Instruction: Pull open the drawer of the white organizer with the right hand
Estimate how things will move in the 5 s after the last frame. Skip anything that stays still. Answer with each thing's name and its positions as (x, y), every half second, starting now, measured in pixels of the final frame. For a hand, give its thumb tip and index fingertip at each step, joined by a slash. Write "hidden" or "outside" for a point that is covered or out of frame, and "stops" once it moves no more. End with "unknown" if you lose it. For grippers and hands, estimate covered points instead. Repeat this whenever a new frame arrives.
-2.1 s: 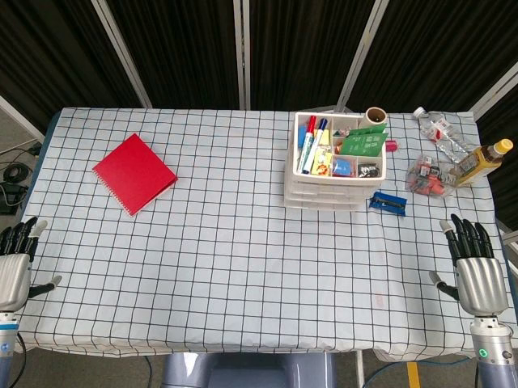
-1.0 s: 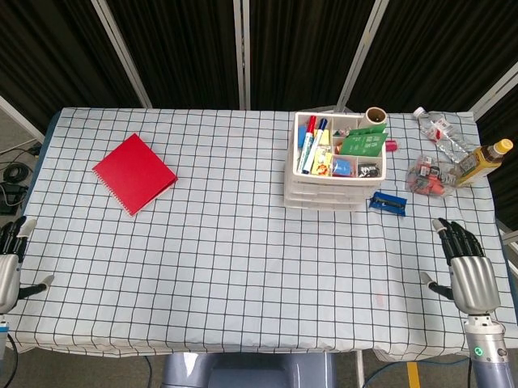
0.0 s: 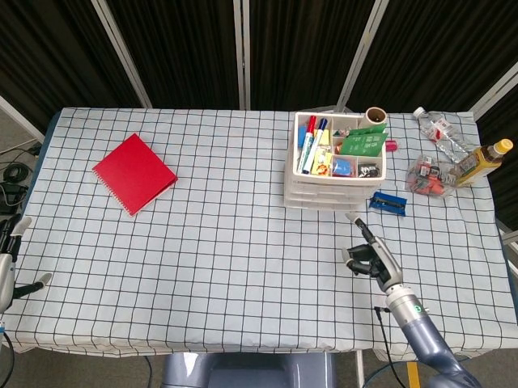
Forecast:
clear plastic drawer: (333, 176) (333, 176) (333, 176) (333, 176) (331, 177) (329, 178) (325, 185) (322, 194) (318, 203) stops
small white ball: hidden hidden hidden hidden hidden hidden hidden hidden (337, 200) (341, 219) (345, 227)
left robot hand: (49, 276)/(29, 218) (49, 276)/(29, 218) (50, 276)/(31, 219) (51, 276)/(33, 219) (53, 277)/(36, 220) (55, 278)/(39, 221) (57, 279)/(42, 222) (58, 279)/(44, 223) (59, 280)/(45, 223) (57, 280)/(42, 223) (53, 280)/(36, 222)
right robot hand: (344, 251)/(348, 213) (326, 236)/(331, 203) (321, 227)/(327, 197) (319, 222)/(327, 195) (316, 219)/(326, 195) (313, 219)/(321, 196) (310, 227)/(316, 204) (308, 242)/(308, 219) (305, 259)/(297, 236) (305, 267)/(298, 236) (306, 264)/(306, 224)

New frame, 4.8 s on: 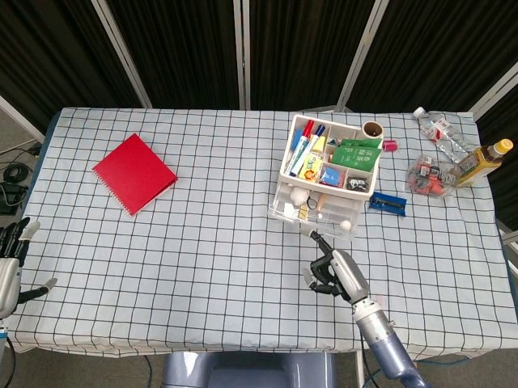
white desktop organizer: (328, 166) (328, 166) (327, 166) (327, 167) (324, 171) stops
clear plastic drawer: (317, 205) (317, 205) (317, 206) (316, 210) (316, 218) stops
white plush toy with black loop: (301, 196) (301, 196) (300, 198) (299, 204) (298, 214) (297, 219) (297, 220) hidden hidden hidden hidden
small white ball: (346, 226) (345, 230) (345, 230) (342, 229) (331, 233) (326, 239) (323, 241) hidden hidden hidden hidden
right robot hand: (305, 271)/(302, 230) (308, 254)/(313, 215) (305, 249)/(306, 216) (305, 250)/(303, 222) (308, 259)/(305, 234) (303, 270)/(304, 227) (292, 279)/(292, 226) (288, 259)/(281, 217) (287, 241)/(275, 208) (289, 234)/(274, 207) (291, 231)/(279, 207)

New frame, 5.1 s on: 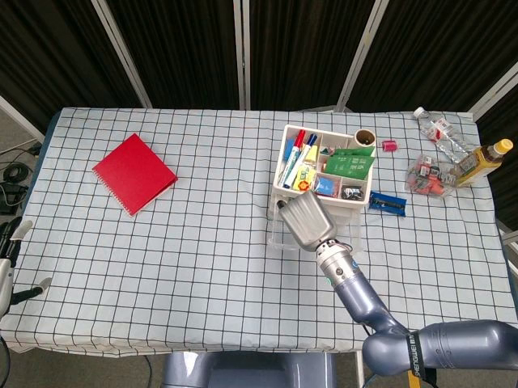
white plush toy with black loop: hidden hidden hidden hidden hidden hidden hidden hidden (419, 200) (427, 224) (435, 241)
right robot hand: (291, 230)/(280, 207) (291, 230)/(278, 209) (291, 230)/(277, 210) (292, 230)/(278, 210) (293, 229)/(280, 211) (292, 229)/(278, 214) (298, 229)/(284, 210) (345, 221)/(336, 195) (422, 213)/(420, 191) (429, 234)/(429, 215) (437, 250)/(437, 232)

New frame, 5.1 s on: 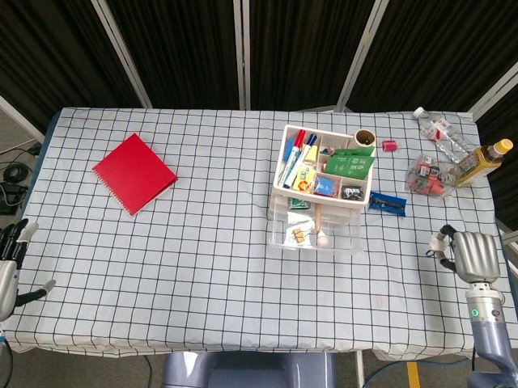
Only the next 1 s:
white plush toy with black loop: (437, 244) (408, 247) (413, 255)
left robot hand: (53, 281)/(36, 224) (56, 282)/(40, 225) (62, 281)/(49, 226)
right robot hand: (439, 253)/(439, 235) (442, 257)/(444, 226) (442, 258)/(453, 209)

